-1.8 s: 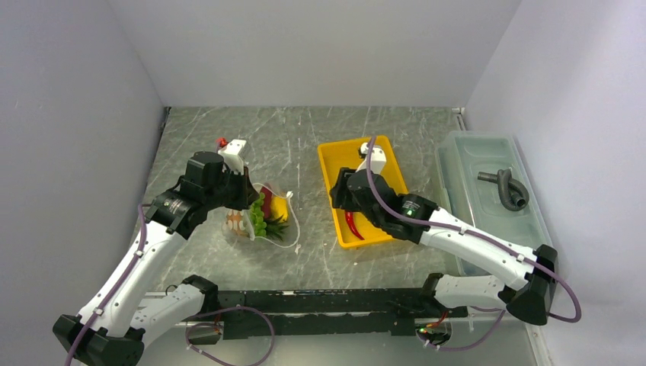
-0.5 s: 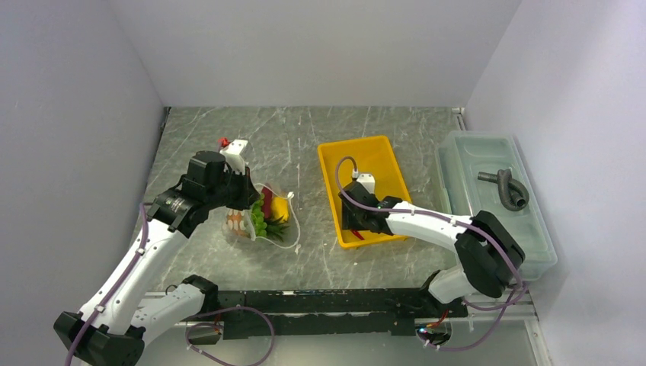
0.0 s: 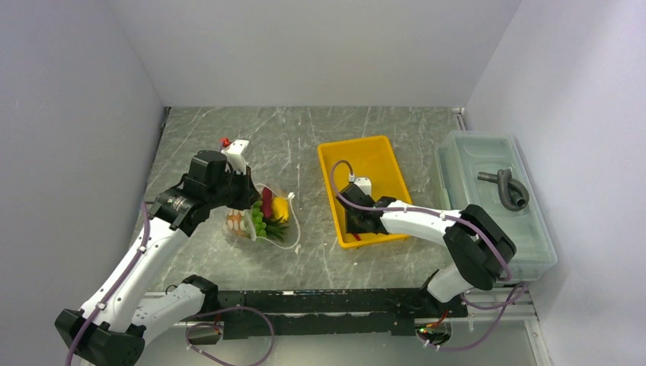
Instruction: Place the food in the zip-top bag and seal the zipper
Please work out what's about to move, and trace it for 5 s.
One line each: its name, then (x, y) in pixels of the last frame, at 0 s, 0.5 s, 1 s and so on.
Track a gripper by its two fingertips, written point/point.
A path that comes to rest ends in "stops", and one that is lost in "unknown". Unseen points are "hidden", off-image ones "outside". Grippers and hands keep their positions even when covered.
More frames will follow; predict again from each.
red chili pepper: (350, 220) (354, 216) (354, 202) (335, 210) (315, 221) (295, 233) (281, 224) (273, 212) (269, 208) (268, 207) (272, 213)
robot's right gripper: (350, 227)/(356, 227) (356, 219)/(357, 219) (353, 211)/(354, 211) (338, 224)/(339, 224) (326, 245)/(326, 244) (303, 246)/(303, 246) (285, 234)/(286, 234) (272, 216)/(273, 217) (266, 210)/(267, 210) (263, 205)/(268, 208) (269, 200)/(276, 203)

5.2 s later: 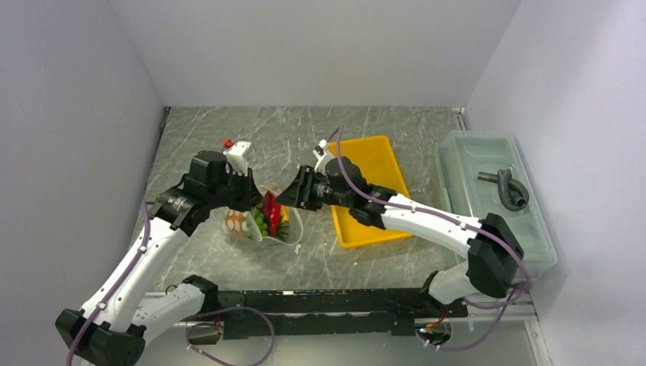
red chili pepper: (275, 217) (277, 221) (279, 225) (286, 240) (291, 255) (288, 257) (287, 259) (287, 259) (288, 260) (289, 259) (292, 256)
clear dotted zip-top bag: (263, 214) (266, 218) (268, 222) (282, 234) (294, 247) (289, 251) (288, 253) (288, 254) (292, 253) stops
yellow bell pepper: (282, 212) (285, 218) (287, 224) (302, 241) (316, 259) (310, 261) (309, 264) (308, 266) (313, 266) stops
bunch of green grapes: (259, 217) (261, 222) (263, 226) (271, 235) (278, 245) (274, 248) (274, 249) stops
small leafy pineapple: (254, 224) (257, 228) (259, 231) (274, 246) (288, 262) (283, 266) (283, 268) (283, 269) (285, 270) stops
purple sweet potato: (268, 203) (271, 207) (274, 210) (291, 222) (307, 233) (305, 235) (305, 237) (305, 237) (306, 237) hidden hidden
robot's left gripper: (263, 199)/(263, 199) (264, 199)/(264, 199) (270, 203)/(270, 203) (279, 213)/(279, 213) (284, 218)/(284, 218) (286, 223)/(286, 223) (286, 224)/(286, 224) (286, 224)/(286, 224) (283, 222)/(283, 222) (278, 223)/(278, 223) (267, 216)/(275, 225)
robot's right gripper: (276, 200)/(285, 202) (298, 199)/(309, 196) (313, 204)/(323, 192) (320, 236)/(322, 215) (320, 251)/(316, 228) (311, 255)/(306, 232) (303, 252)/(301, 240) (301, 249)/(300, 244) (304, 242)/(304, 241) (304, 235)/(304, 234) (322, 247)/(322, 245)

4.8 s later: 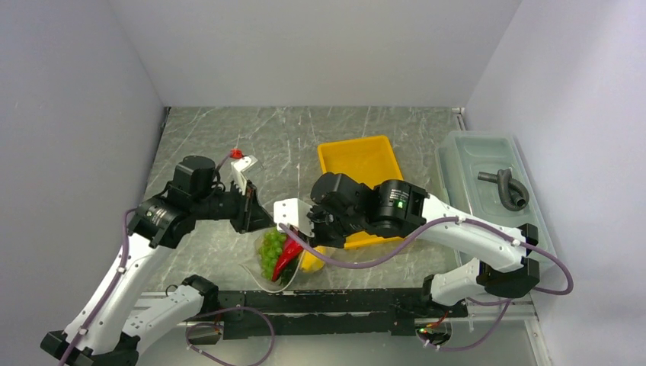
red chili pepper: (288, 256) (297, 256) (300, 261) (306, 267) (308, 269) (307, 272) (304, 276) (301, 273) (299, 273) (295, 276) (292, 279)
clear dotted zip-top bag: (288, 254) (305, 255) (309, 260) (314, 267) (314, 270) (315, 273) (313, 274) (305, 273) (300, 274) (295, 277) (290, 280)
yellow bell pepper: (314, 259) (320, 274) (324, 281) (326, 288) (326, 290) (329, 289) (334, 282) (331, 272) (331, 269) (327, 273) (324, 277)
bunch of green grapes: (271, 251) (289, 247) (294, 252) (297, 257) (297, 260) (297, 261) (293, 265) (285, 269) (282, 269) (278, 271) (274, 273)
small leafy pineapple: (285, 269) (294, 271) (297, 277) (298, 283) (298, 285) (299, 287) (303, 288) (302, 286) (301, 285) (298, 289) (294, 292)
purple sweet potato: hidden (323, 259) (328, 265) (335, 275) (337, 277) (338, 276) (336, 268) (327, 261) (323, 259) (319, 261) (315, 263)
robot's left gripper: (275, 222)/(276, 223) (265, 213)/(275, 231) (280, 209)/(280, 243) (295, 205)/(290, 236) (321, 225)/(311, 255) (324, 234)/(317, 261) (322, 246)/(318, 270) (314, 251)/(314, 260) (310, 257)/(310, 257) (302, 263)/(302, 263) (301, 264)/(301, 264)
robot's right gripper: (312, 242)/(312, 240) (323, 247)/(323, 245) (323, 252)/(322, 251) (321, 255)/(321, 254) (318, 254)/(318, 253) (319, 252)/(319, 251) (321, 248)/(321, 247) (322, 246)/(322, 245) (320, 244)/(321, 243) (326, 251)/(328, 231) (319, 261)/(318, 237)

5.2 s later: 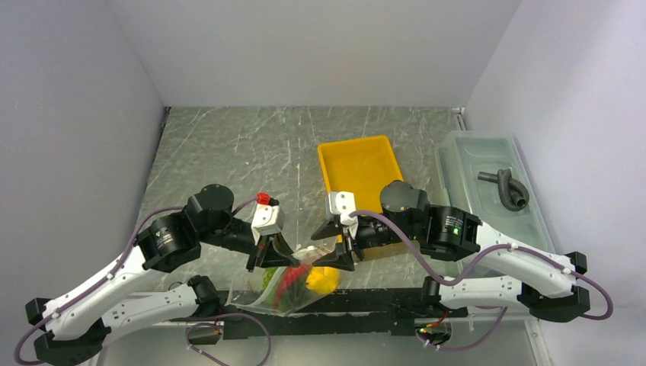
red chili pepper: (290, 280) (289, 280) (289, 280) (301, 277) (303, 274) (302, 272) (300, 267) (300, 267) (304, 256) (314, 245) (322, 233)
clear dotted zip-top bag: (288, 281) (285, 282) (285, 283) (303, 281) (306, 279) (305, 277) (305, 271) (305, 271) (312, 263) (323, 250) (330, 238)
yellow bell pepper: (322, 279) (322, 278) (321, 277) (332, 280) (333, 278) (331, 275) (329, 270) (330, 270) (336, 262) (347, 247) (356, 235)
bunch of green grapes: (273, 274) (271, 275) (270, 276) (287, 269) (290, 267) (289, 266) (289, 262) (289, 262) (293, 256) (301, 248) (307, 240)
small leafy pineapple: (293, 293) (292, 293) (292, 293) (303, 292) (304, 291) (304, 289) (302, 284) (302, 284) (309, 275) (319, 264) (327, 253)
purple sweet potato: (313, 264) (312, 266) (312, 266) (339, 272) (342, 271) (340, 268) (340, 263) (341, 263) (348, 257) hidden hidden
robot's left gripper: (299, 264)/(299, 264) (298, 263)/(298, 263) (297, 262)/(297, 263) (299, 240)/(295, 270) (306, 233)/(306, 254) (306, 236)/(306, 249) (307, 240)/(307, 245) (307, 242)/(307, 242) (307, 239)/(307, 239) (302, 237)/(302, 237) (292, 240)/(292, 240)
robot's right gripper: (313, 262)/(312, 239) (308, 259)/(307, 252) (306, 257)/(306, 257) (308, 261)/(308, 261) (306, 256)/(306, 256) (307, 252)/(307, 252) (307, 249)/(307, 249) (308, 246)/(308, 246) (316, 235)/(316, 235) (332, 217)/(332, 217) (343, 200)/(343, 200)

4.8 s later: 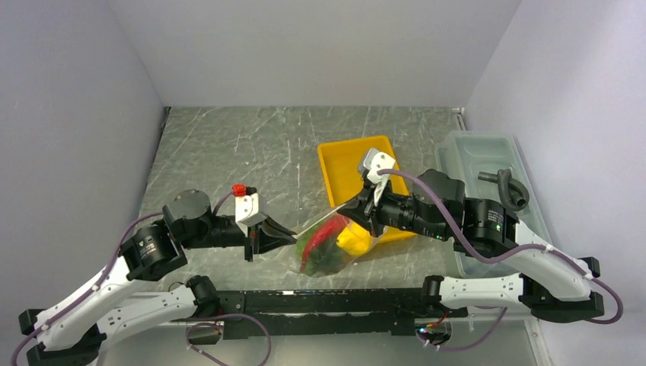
red chili pepper: (320, 238) (326, 226) (328, 217) (336, 213) (344, 209) (330, 215) (328, 220) (327, 223) (324, 224) (322, 228) (310, 223)
clear dotted zip-top bag: (329, 243) (330, 231) (329, 223) (338, 218) (348, 211) (334, 221) (333, 229) (329, 235) (323, 235) (327, 236) (313, 231)
yellow bell pepper: (354, 239) (360, 229) (361, 222) (369, 217) (376, 211) (362, 223) (355, 232) (351, 236) (351, 233) (355, 233) (343, 224)
bunch of green grapes: (306, 243) (309, 235) (309, 229) hidden hidden (317, 220) (315, 221) (313, 223) (310, 226) (305, 234) (293, 233)
small leafy pineapple: (326, 257) (330, 247) (330, 240) (340, 232) (350, 225) (332, 234) (326, 242) (322, 250) (323, 251) (322, 249) (309, 245)
robot's left gripper: (296, 239)/(296, 239) (284, 240)/(284, 240) (269, 246)/(269, 246) (266, 242)/(267, 244) (267, 224)/(279, 249) (281, 205)/(295, 237) (294, 199)/(307, 233) (308, 204)/(318, 237) (317, 210)/(323, 238) (321, 226)/(321, 226) (313, 221)/(313, 221)
robot's right gripper: (339, 206)/(339, 206) (350, 192)/(350, 192) (357, 185)/(357, 185) (359, 185)/(359, 185) (359, 183)/(359, 183) (347, 191)/(347, 191) (341, 198)/(341, 198) (338, 200)/(338, 200) stops

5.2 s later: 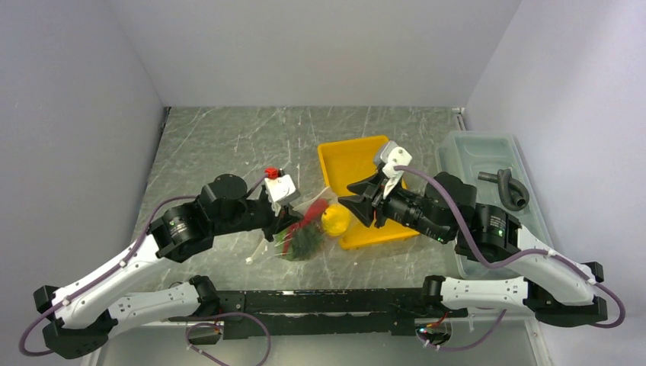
red chili pepper: (304, 220) hidden hidden hidden hidden hidden (287, 210) stops
clear dotted zip-top bag: (306, 228) (290, 200) (273, 180) (255, 170) (271, 181) (281, 194) (282, 205) stops
yellow bell pepper: (336, 219) (314, 191) (302, 176) hidden hidden hidden hidden hidden (302, 194) stops
bunch of green grapes: (287, 232) hidden hidden hidden hidden hidden (269, 216) stops
small leafy pineapple: (302, 243) (283, 218) (264, 201) (246, 194) hidden hidden hidden (268, 206) stops
robot's left gripper: (303, 217)/(303, 217) (284, 188)/(284, 188) (262, 168)/(262, 168) (245, 160)/(245, 160) (268, 167)/(268, 167) (291, 199)/(291, 199) (293, 209)/(298, 212) (302, 205)/(314, 212) (291, 195)/(316, 211) (274, 189)/(302, 204) (240, 177)/(270, 184)
robot's right gripper: (340, 197)/(347, 186) (346, 196)/(357, 183) (345, 202)/(357, 187) (346, 206)/(358, 191) (359, 208)/(370, 193) (360, 209)/(372, 194) (360, 210)/(375, 194) (361, 212)/(378, 193) (352, 217)/(376, 194) (345, 215)/(372, 192) (359, 193)/(387, 178)

